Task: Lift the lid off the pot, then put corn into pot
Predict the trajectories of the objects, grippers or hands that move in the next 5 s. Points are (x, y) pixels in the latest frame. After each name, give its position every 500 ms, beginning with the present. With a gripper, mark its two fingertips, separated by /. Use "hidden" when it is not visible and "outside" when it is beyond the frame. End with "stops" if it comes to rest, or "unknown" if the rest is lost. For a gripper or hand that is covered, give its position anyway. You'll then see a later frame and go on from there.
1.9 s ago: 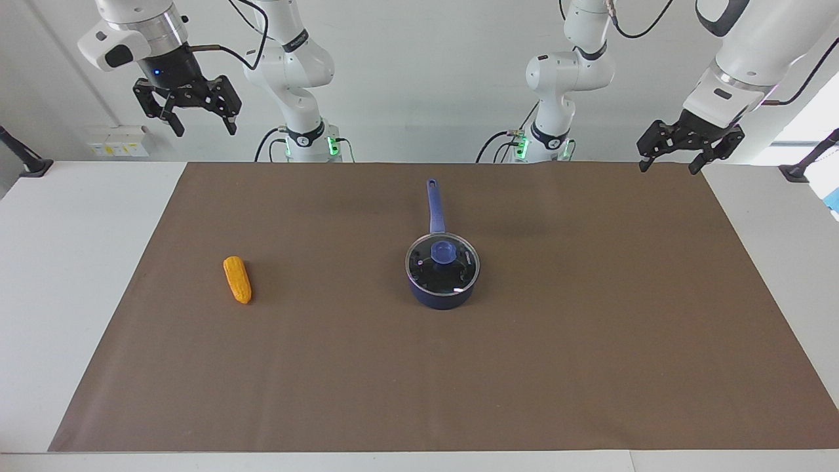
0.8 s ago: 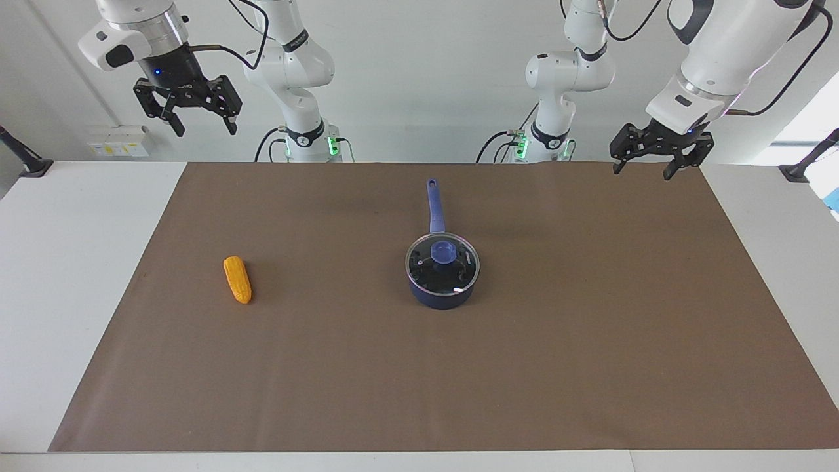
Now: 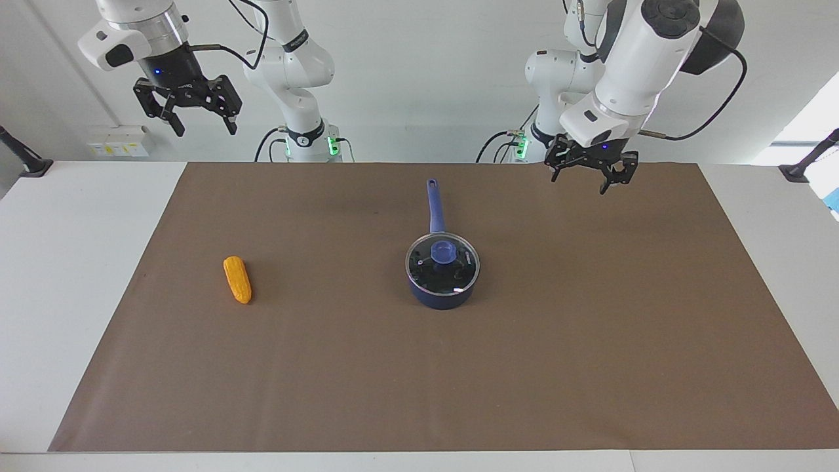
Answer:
glass lid with blue knob: (442, 264) (442, 264) (442, 264) (442, 264) (442, 264) (442, 264) (442, 264) (445, 263) (461, 258) (506, 248) (556, 244)
robot's left gripper: (557, 180)/(601, 190) (513, 204)/(554, 216) (464, 225)/(504, 232) (429, 247)/(467, 249) (422, 254)/(460, 254) (424, 255)/(461, 255) (431, 258)/(455, 257) (432, 257)/(456, 256) (447, 249)/(472, 248) (493, 238)/(519, 238) (544, 234)/(572, 236)
robot's right gripper: (183, 133)/(232, 131) (183, 133)/(232, 131) (183, 133)/(232, 131) (183, 133)/(232, 131) (183, 133)/(232, 131) (183, 133)/(232, 131) (183, 133)/(232, 131) (182, 133)/(231, 131) (182, 133)/(231, 132) (202, 202)/(247, 201) (222, 266)/(263, 259)

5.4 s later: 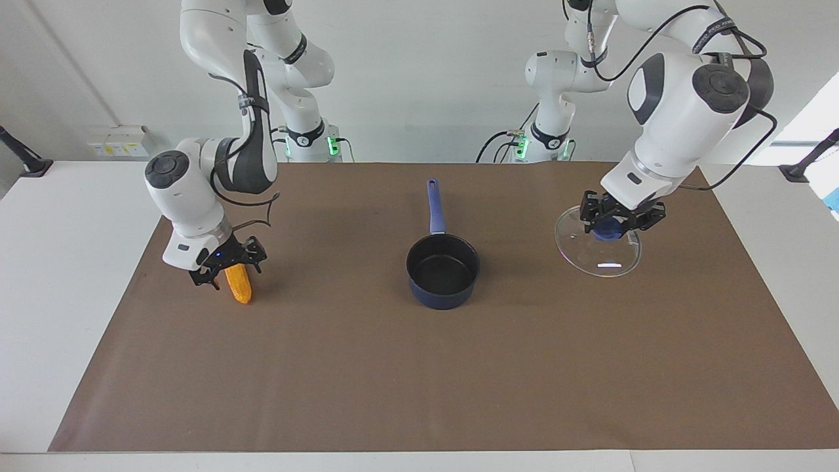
glass lid with blue knob: (598, 241) (623, 243) (633, 257) (631, 264) (626, 263) stops
yellow corn cob: (237, 279) (233, 282) (231, 284) (230, 285) (229, 283) (231, 257) (246, 233) (329, 218) (400, 225) (438, 245) (450, 260)
robot's left gripper: (589, 230)/(617, 234) (617, 232)/(643, 238) (637, 252)/(661, 258) (625, 256)/(648, 262) (623, 255)/(645, 261) (620, 253)/(643, 259) (616, 252)/(639, 257) (622, 253)/(658, 261) (633, 248)/(671, 254) (620, 244)/(659, 244) (623, 223)/(662, 219)
robot's right gripper: (219, 286)/(257, 271) (213, 297)/(248, 280) (213, 297)/(248, 280) (227, 293)/(242, 287) (226, 293)/(241, 287) (229, 267)/(246, 262) (235, 238)/(253, 235) (328, 224)/(346, 223) (402, 226)/(419, 226) (436, 250)/(452, 249) (442, 266)/(458, 266)

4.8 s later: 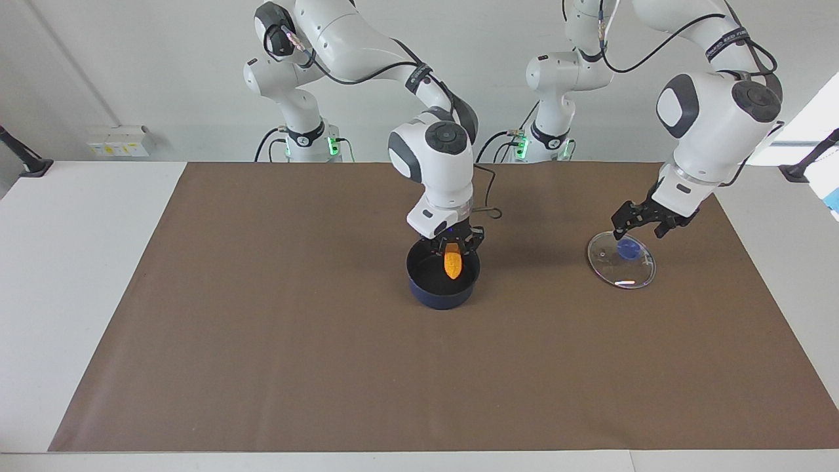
yellow corn cob: (452, 256) (448, 263) (447, 269) stops
robot's left gripper: (620, 237)/(658, 235) (635, 209)/(676, 204) (647, 182)/(690, 178) (648, 177)/(692, 174) (648, 176)/(692, 175) stops
robot's right gripper: (445, 260)/(460, 260) (441, 267)/(456, 267) (440, 273)/(455, 273) (439, 276)/(453, 276) (428, 274)/(464, 273) (393, 267)/(434, 266) (314, 235)/(361, 235) (262, 198)/(312, 200) (233, 162)/(283, 166) (191, 138)/(241, 141) (178, 145)/(227, 146)

